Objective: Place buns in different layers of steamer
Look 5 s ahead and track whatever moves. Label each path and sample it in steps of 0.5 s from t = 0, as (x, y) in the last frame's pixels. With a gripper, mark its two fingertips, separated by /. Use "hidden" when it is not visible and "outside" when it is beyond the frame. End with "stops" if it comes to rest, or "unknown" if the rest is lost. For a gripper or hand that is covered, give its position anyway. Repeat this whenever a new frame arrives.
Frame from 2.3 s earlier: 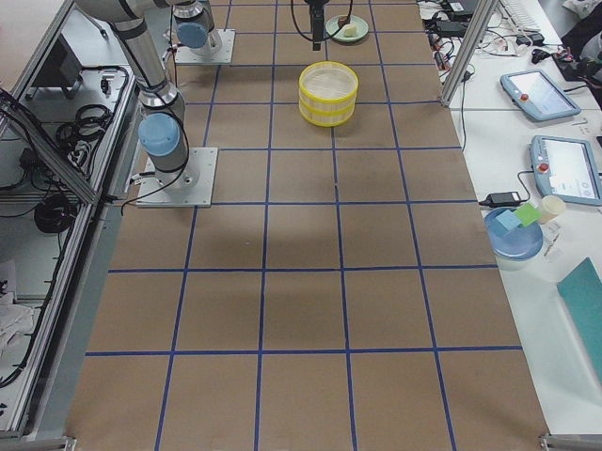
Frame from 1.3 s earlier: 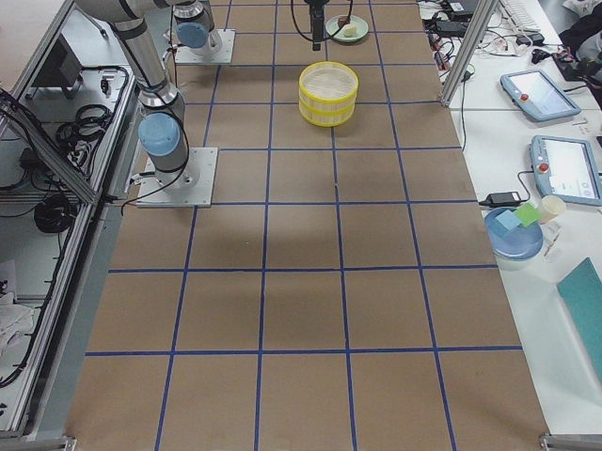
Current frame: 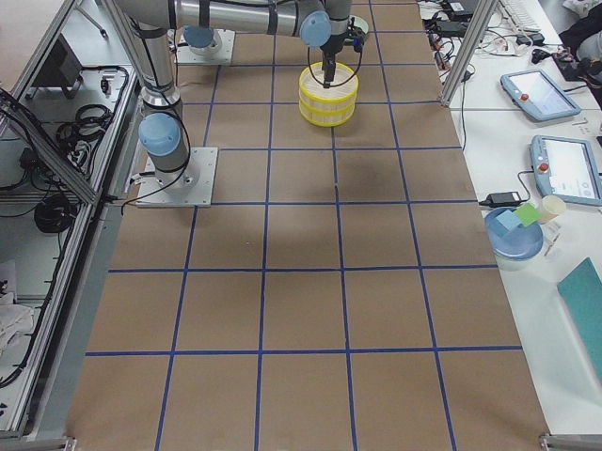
yellow upper steamer layer: (328, 86) (328, 87) (327, 88) (327, 88) (328, 84) (329, 81) (325, 88) (321, 95) (319, 100) stops
robot's left gripper: outside outside outside/(342, 6) (349, 10)/(351, 21) (351, 19)/(354, 29) (353, 22)/(356, 32) (351, 28)/(353, 35) (353, 28)/(353, 30) (362, 28)/(362, 29) (363, 41)/(363, 42) (355, 62)/(355, 63)
robot's right gripper: (324, 68)/(325, 84) (325, 92)/(326, 108) (325, 104)/(325, 115) (325, 109)/(325, 111) (327, 103)/(327, 105) (327, 95)/(327, 96) (324, 100)/(324, 102) (323, 120)/(323, 122) stops

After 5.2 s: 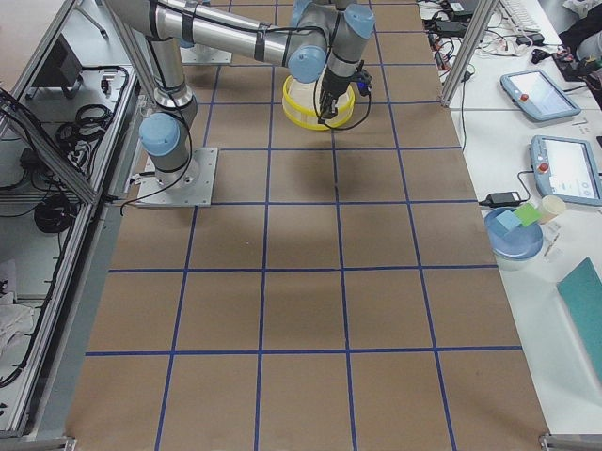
yellow upper steamer layer: (318, 100) (318, 100) (318, 100) (318, 100) (321, 97) (325, 94) (329, 90) stops
robot's left gripper: (351, 70)/(350, 71) (344, 79)/(342, 82) (343, 72)/(338, 82) (339, 74)/(336, 84) (346, 61)/(342, 72) (357, 30)/(356, 42) (353, 7)/(352, 20) (347, 1)/(348, 14) (348, 7)/(351, 19) (348, 13)/(352, 24) (347, 17)/(350, 28)
robot's right gripper: (320, 122)/(321, 124) (320, 122)/(320, 124) (320, 122)/(320, 123) (320, 121)/(320, 123) (321, 123)/(321, 124) (327, 112)/(328, 114) stops

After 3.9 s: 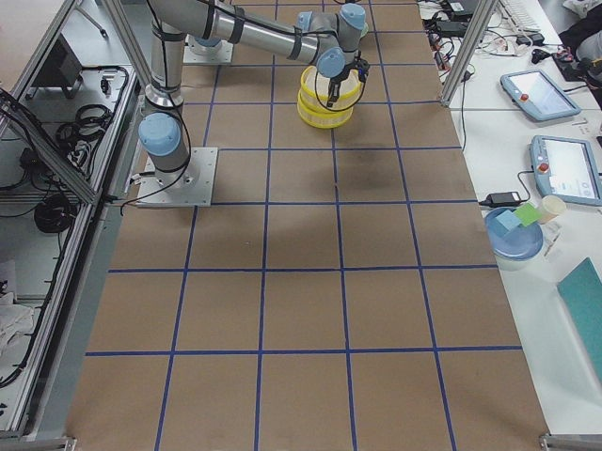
brown bun: hidden hidden hidden hidden hidden hidden (361, 21) (357, 29) (348, 45) (337, 58) (334, 66)
robot's left gripper: (348, 6)/(350, 18) (348, 12)/(352, 23) (347, 17)/(350, 28) (347, 21)/(349, 27) (349, 22)/(349, 24) (357, 13)/(358, 14) (364, 15)/(364, 16) (364, 28)/(365, 29) (353, 45)/(353, 46) (339, 59)/(340, 60) (332, 65)/(332, 66)
robot's right gripper: (329, 106)/(329, 108) (330, 107)/(330, 109) (329, 108)/(329, 109) (328, 109)/(328, 110) (327, 108)/(327, 110) (328, 99)/(328, 110) (327, 68)/(327, 83) (317, 41)/(316, 57) stops

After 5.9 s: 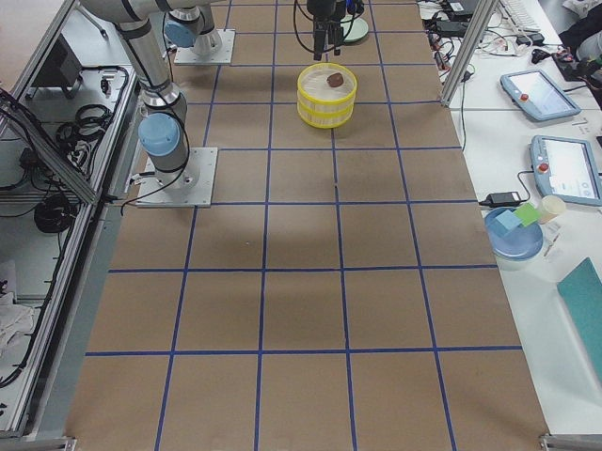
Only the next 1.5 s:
robot's left gripper: (330, 47)/(336, 58) (341, 12)/(345, 23) outside outside

